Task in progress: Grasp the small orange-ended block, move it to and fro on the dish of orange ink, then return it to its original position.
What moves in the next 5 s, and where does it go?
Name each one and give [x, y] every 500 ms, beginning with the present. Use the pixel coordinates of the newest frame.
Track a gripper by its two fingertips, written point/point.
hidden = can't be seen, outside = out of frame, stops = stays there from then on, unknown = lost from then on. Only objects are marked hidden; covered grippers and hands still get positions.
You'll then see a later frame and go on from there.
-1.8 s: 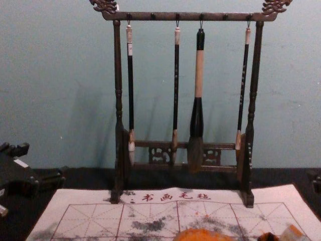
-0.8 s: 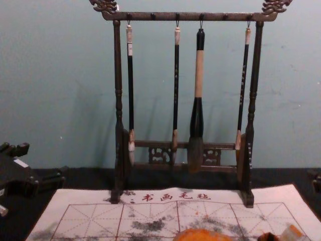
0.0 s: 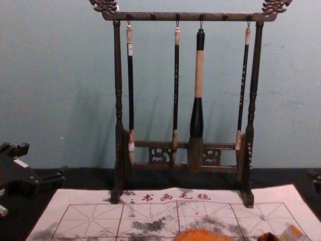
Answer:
robot's right gripper: [313, 172]/outside [316, 165]/outside [300, 184]/outside [283, 222]/[314, 198] [279, 240]/[308, 218] outside/[306, 220] outside/[304, 221] [284, 236]/[298, 225] [292, 232]/[295, 229] [292, 232]/[295, 229] [293, 228]/[296, 226]

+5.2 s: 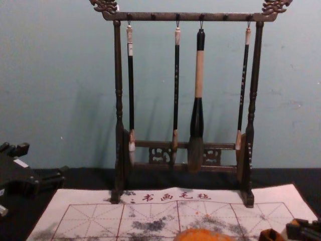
orange ink stick with white band: [285, 235] [284, 233] [284, 230] [285, 227] [285, 219] [283, 213] [285, 209] [291, 193] [295, 176] [297, 188] [291, 214]
dark square holder: [273, 238] [273, 238] [274, 237] [276, 236] [276, 230] [277, 234] [276, 238] stops
dish of orange ink: [204, 239] [205, 238] [206, 238] [208, 238] [212, 237] stops
robot's right gripper: [293, 227]/[296, 225] [293, 224]/[296, 221] [294, 219]/[297, 217] [296, 217]/[299, 215] [293, 208]/[296, 206] [294, 197]/[297, 195] [289, 214]/[292, 211] [298, 194]/[301, 192] [306, 152]/[309, 150] [309, 169]/[309, 167] [300, 195]/[300, 191]

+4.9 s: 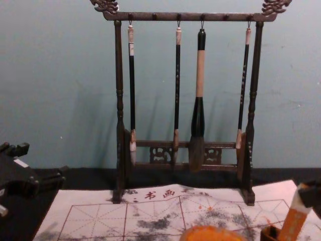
orange ink stick with white band: [295, 215] [275, 213] [256, 216] [238, 223] [222, 226] [211, 231] [211, 228] [221, 227] [229, 231] [226, 235] [216, 233]
robot's right gripper: [303, 193]/[302, 190] [283, 194]/[284, 191] [258, 199]/[259, 195] [239, 206]/[240, 202] [223, 211]/[224, 207] [211, 214]/[212, 211] [211, 212]/[212, 209] [220, 209]/[221, 205] [231, 214]/[232, 210] [225, 221]/[225, 217] [212, 218]/[213, 214]

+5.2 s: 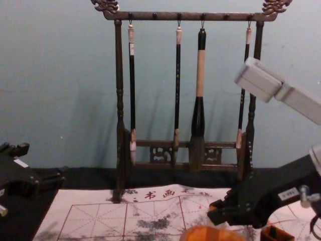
orange ink stick with white band: [213, 231] [220, 226] [225, 230] [220, 233] [216, 227] [220, 226] [226, 229] [217, 232] [211, 231] [215, 225] [223, 213]
dish of orange ink: [213, 238] [213, 238] [213, 238] [213, 238] [213, 238] [213, 238] [213, 238] [213, 238] [213, 238] [216, 236] [219, 235]
robot's right gripper: [213, 214]/[214, 210] [221, 208]/[222, 205] [228, 214]/[229, 210] [219, 219]/[220, 215] [214, 211]/[215, 207] [223, 202]/[224, 199] [226, 213]/[227, 209] [216, 221]/[217, 218] [210, 215]/[211, 211] [218, 209]/[219, 206] [221, 202]/[223, 199]

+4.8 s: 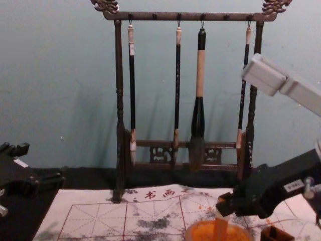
orange ink stick with white band: [221, 222] [228, 201] [264, 187] [278, 204] [284, 217] [283, 220] [282, 225] [282, 231] [281, 235] [281, 235] [282, 231]
robot's right gripper: [221, 206]/[222, 203] [229, 187]/[230, 184] [267, 172]/[269, 168] [283, 189]/[284, 185] [287, 201]/[288, 198] [285, 203]/[286, 200] [283, 216]/[284, 212] [283, 223]/[284, 219] [283, 223]/[284, 220] [283, 223]/[284, 220] [278, 230]/[283, 215]

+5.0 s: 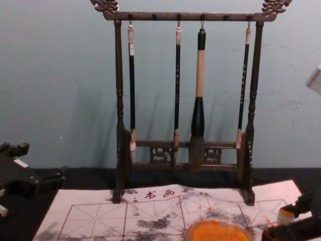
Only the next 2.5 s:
robot's right gripper: [278, 230]/[283, 215] [275, 238]/[286, 208] [272, 230]/[285, 197] [293, 161]/outside outside outside

